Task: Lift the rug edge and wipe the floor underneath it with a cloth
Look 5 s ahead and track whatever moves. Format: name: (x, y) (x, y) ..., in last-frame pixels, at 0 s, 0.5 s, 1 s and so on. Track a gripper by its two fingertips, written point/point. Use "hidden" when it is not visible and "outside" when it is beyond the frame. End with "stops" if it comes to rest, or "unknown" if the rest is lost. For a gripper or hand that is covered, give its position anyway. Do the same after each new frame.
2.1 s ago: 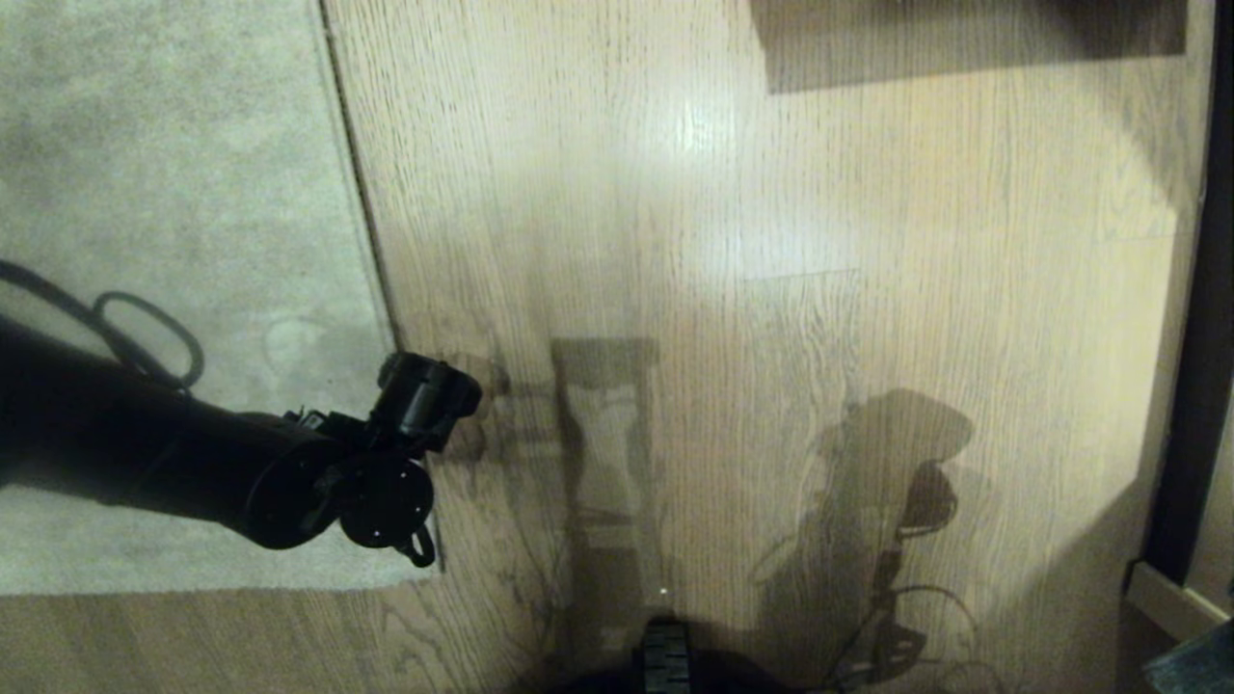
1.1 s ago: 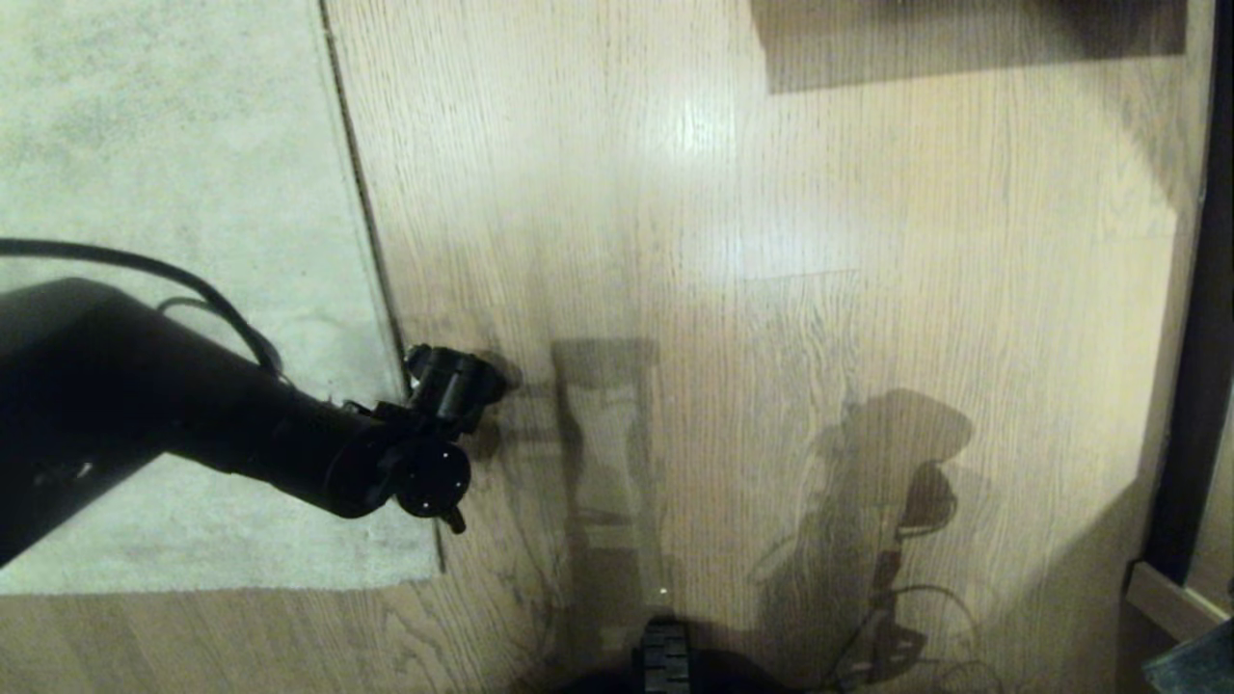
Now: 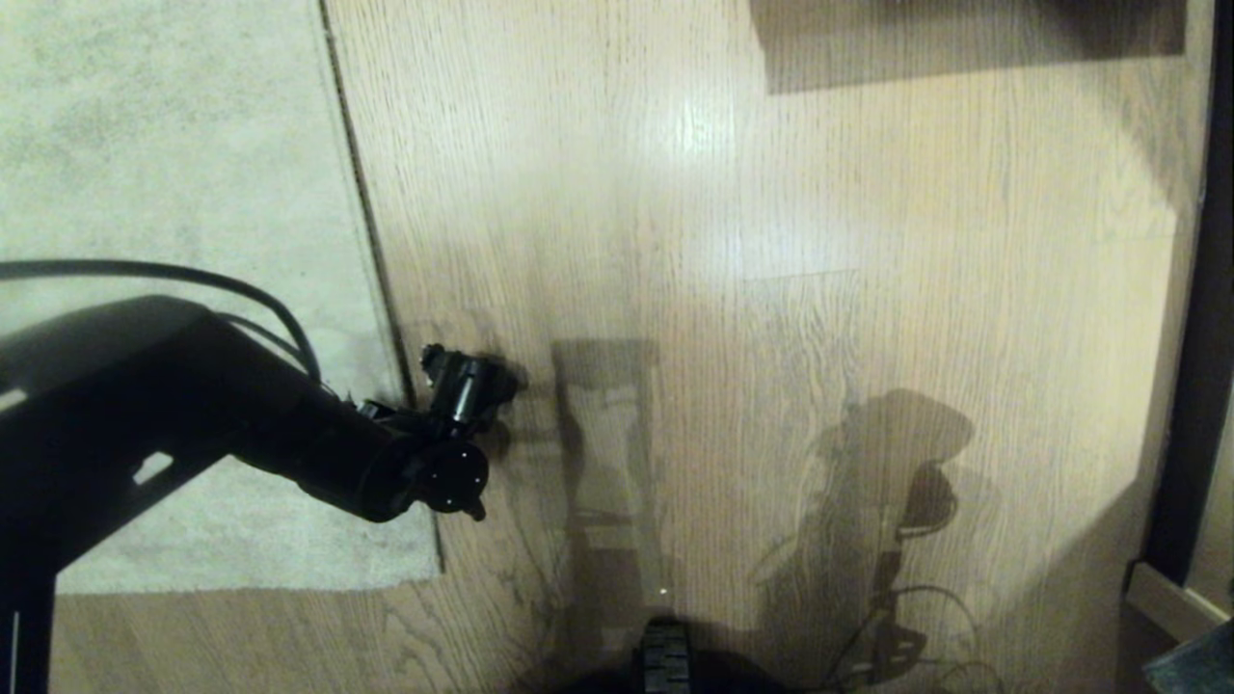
robot's left gripper: (344, 410)/(421, 442) (307, 421)/(388, 452) (289, 425)/(374, 456) (331, 416)/(411, 454) (357, 406)/(433, 443) (352, 405)/(426, 440) (330, 407)/(406, 441) (285, 422)/(368, 455) (224, 447)/(318, 480) stops

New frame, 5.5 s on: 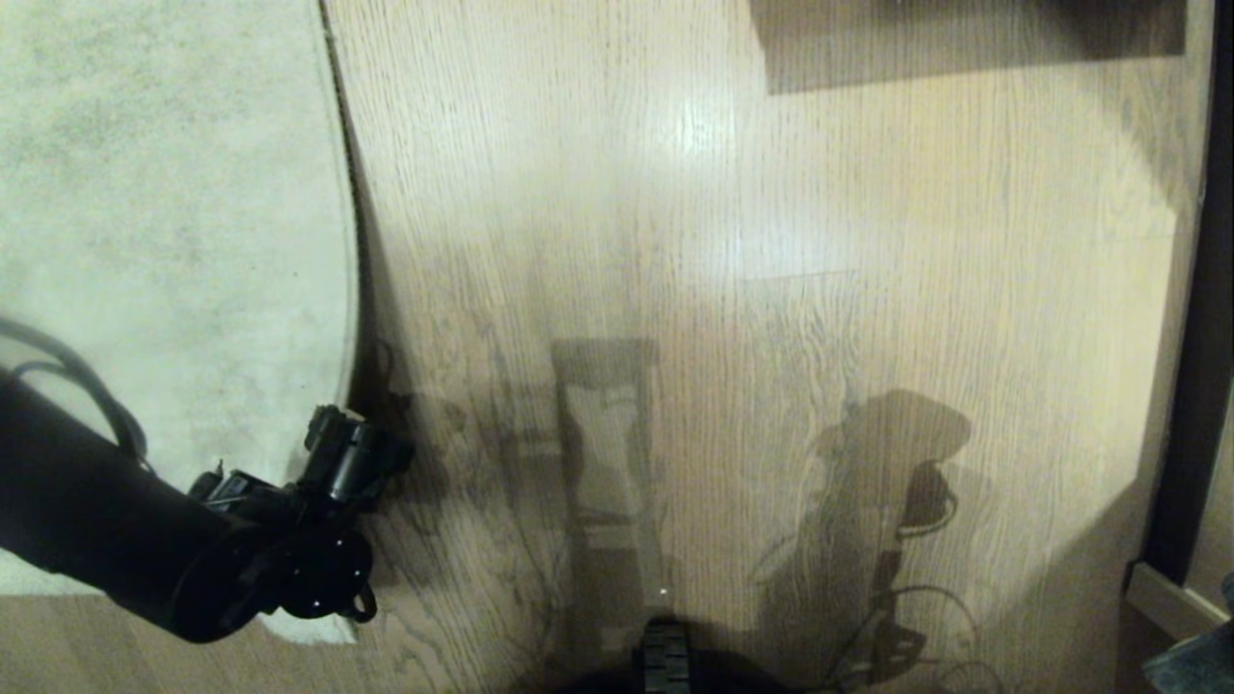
robot's left gripper: (220, 480)/(315, 522) (186, 511)/(285, 557) (160, 535)/(258, 589) (158, 538)/(257, 592) (184, 559)/(230, 585) (209, 568)/(214, 572) (216, 557)/(222, 559) (214, 574)/(220, 576) (242, 600)/(249, 601) (227, 590)/(234, 591) (195, 586)/(203, 586)

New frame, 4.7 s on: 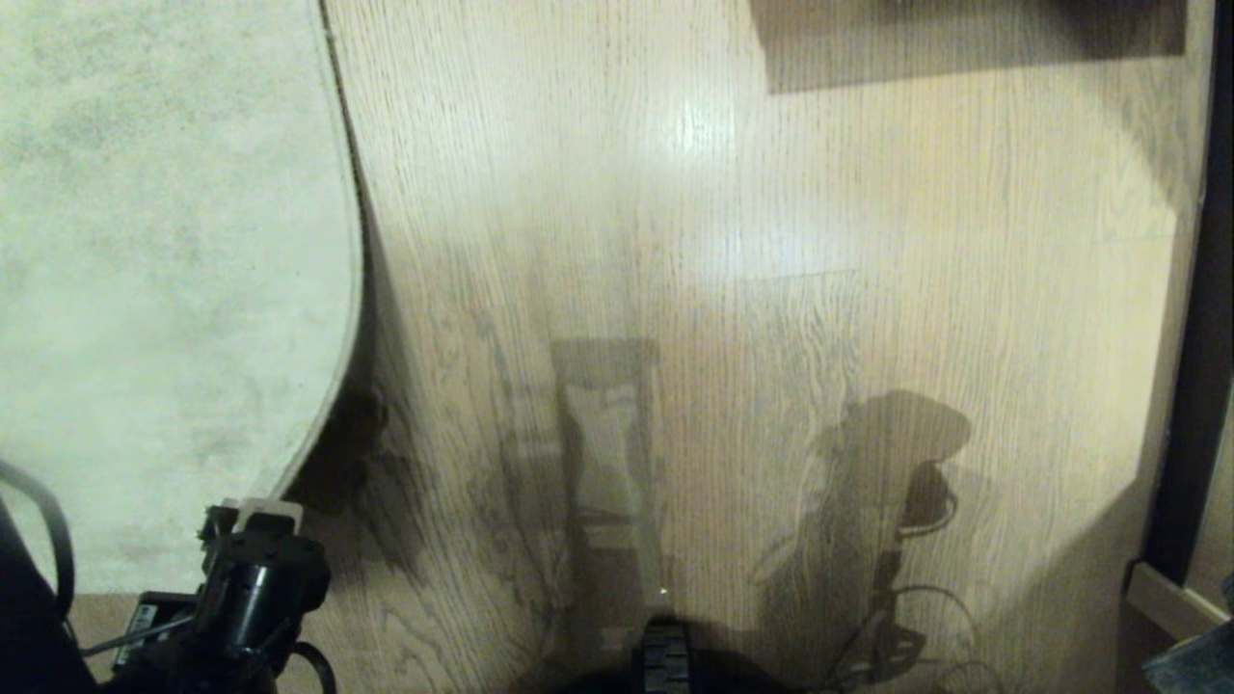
robot's left gripper: (223, 588)/(230, 588) (183, 583)/(191, 583) (176, 568)/(185, 567) (173, 562)/(181, 561) (153, 527)/(161, 528) (164, 471)/(172, 473) (144, 438)/(152, 440) (142, 443)/(149, 445) (135, 450)/(143, 452) stops

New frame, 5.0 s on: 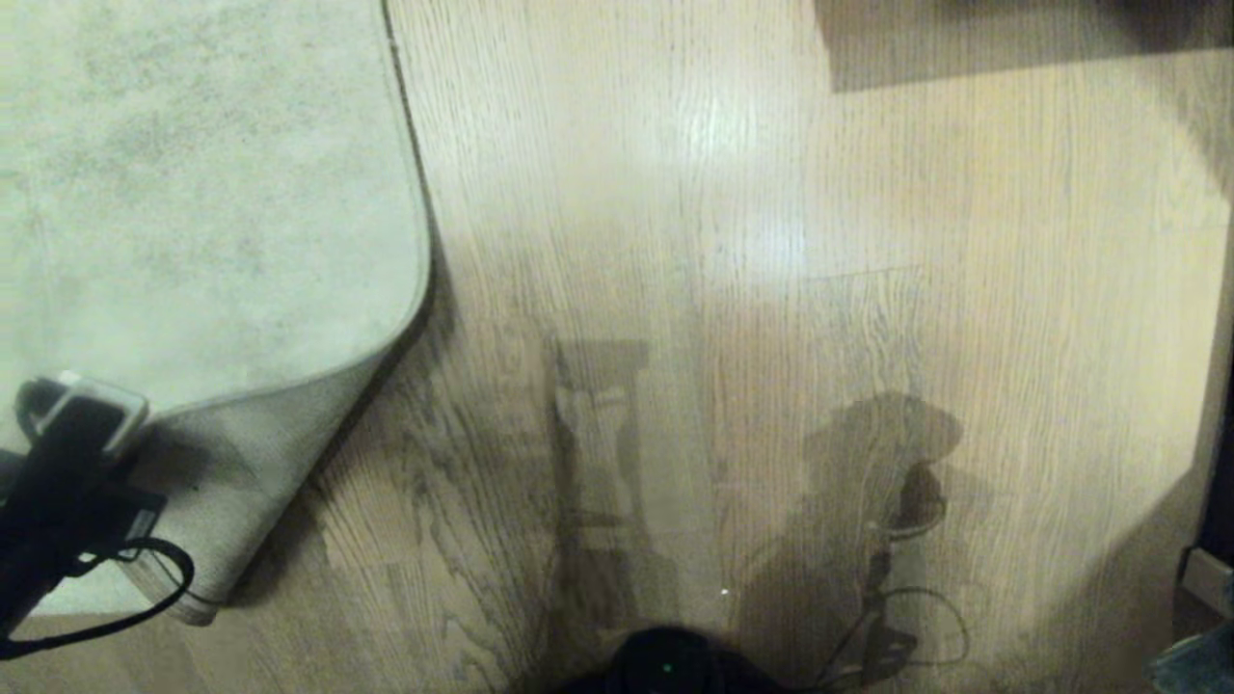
light grey rug: (185, 289) (212, 291) stops
dark grey cloth: (1203, 673) (1203, 673) (1203, 673) (1203, 673) (1203, 673) (1204, 671) (1202, 649) (1159, 570) (993, 454) (683, 398) (498, 421)
robot's left gripper: (135, 459)/(142, 461) (135, 462)/(143, 464) (135, 463)/(142, 465) (129, 475)/(137, 477) (128, 487)/(135, 489) (122, 490)/(130, 492) (116, 496)/(124, 498) (114, 503)/(122, 505) (114, 505)/(122, 507) stops
robot's right gripper: outside outside outside outside outside outside outside outside (1005, 456)/(1009, 451) (671, 403)/(676, 399) (479, 447)/(485, 443)

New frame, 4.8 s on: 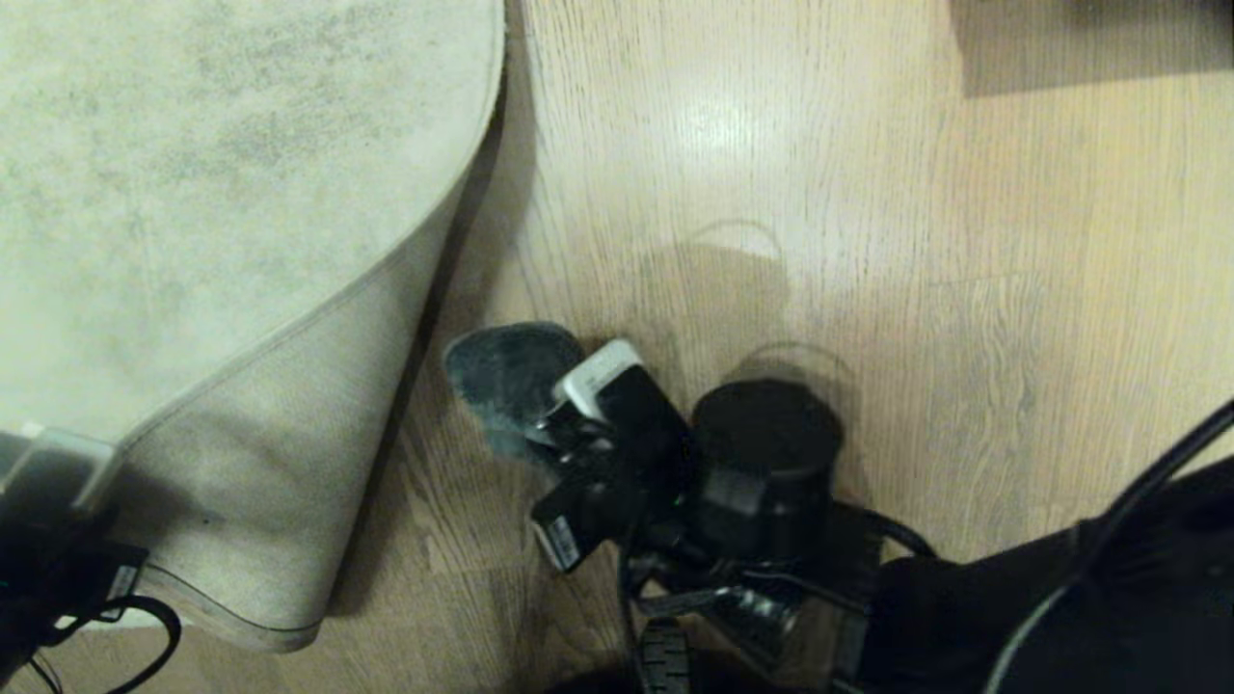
dark grey cloth: (524, 395) (458, 460) (437, 517) (441, 516) (479, 491) (518, 465) (534, 443) (543, 441) (485, 512) (500, 493) (527, 459)
robot's right gripper: (532, 422)/(537, 418) (450, 489)/(456, 485) (419, 560)/(424, 556) (422, 549)/(427, 546) (471, 515)/(475, 513) (535, 474)/(539, 472) (598, 433)/(601, 432) (565, 455)/(569, 453) (473, 549)/(478, 546) (477, 553)/(482, 550) (541, 479)/(545, 477)

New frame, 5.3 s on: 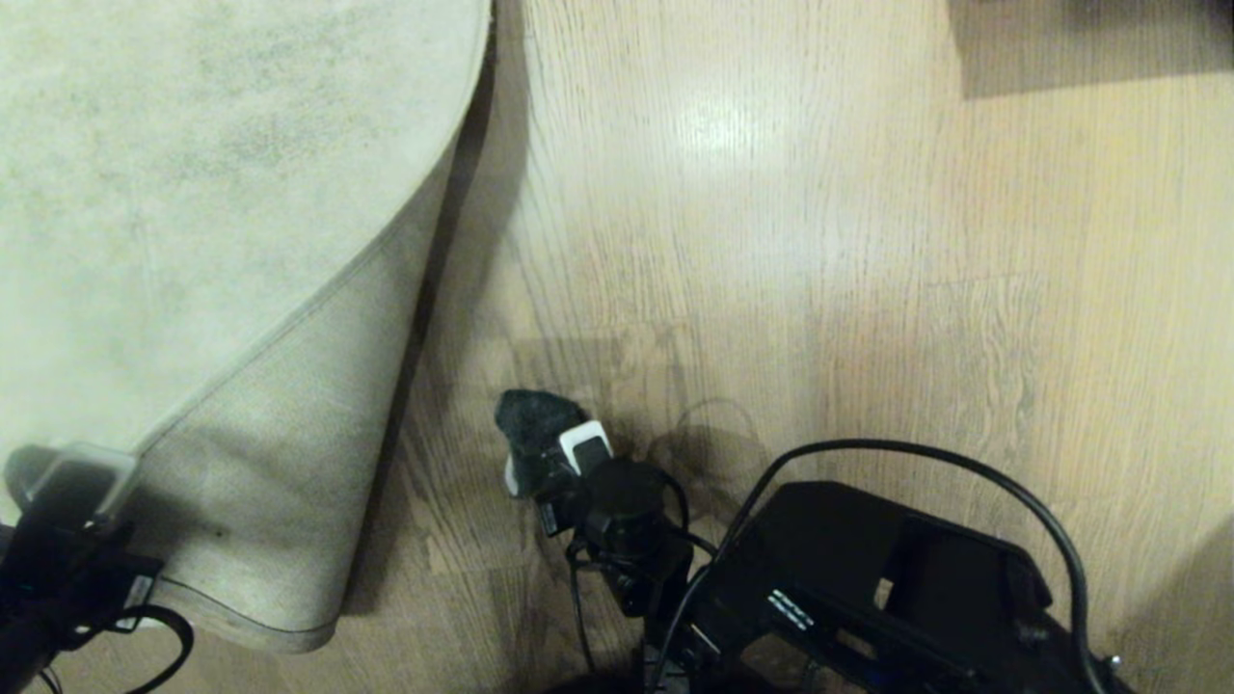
dark grey cloth: (542, 441) (551, 407) (502, 451) (489, 480) (508, 478) (542, 441) (566, 411) (523, 472) (454, 570) (464, 565) (511, 507)
robot's right gripper: (563, 444)/(567, 442) (567, 411)/(571, 409) (491, 486)/(496, 483) (462, 522)/(467, 519) (523, 485)/(527, 482) (565, 452)/(569, 450) (616, 403)/(620, 401) (476, 529)/(481, 524) (446, 607)/(450, 603) (455, 599)/(459, 596) (518, 521)/(522, 518)

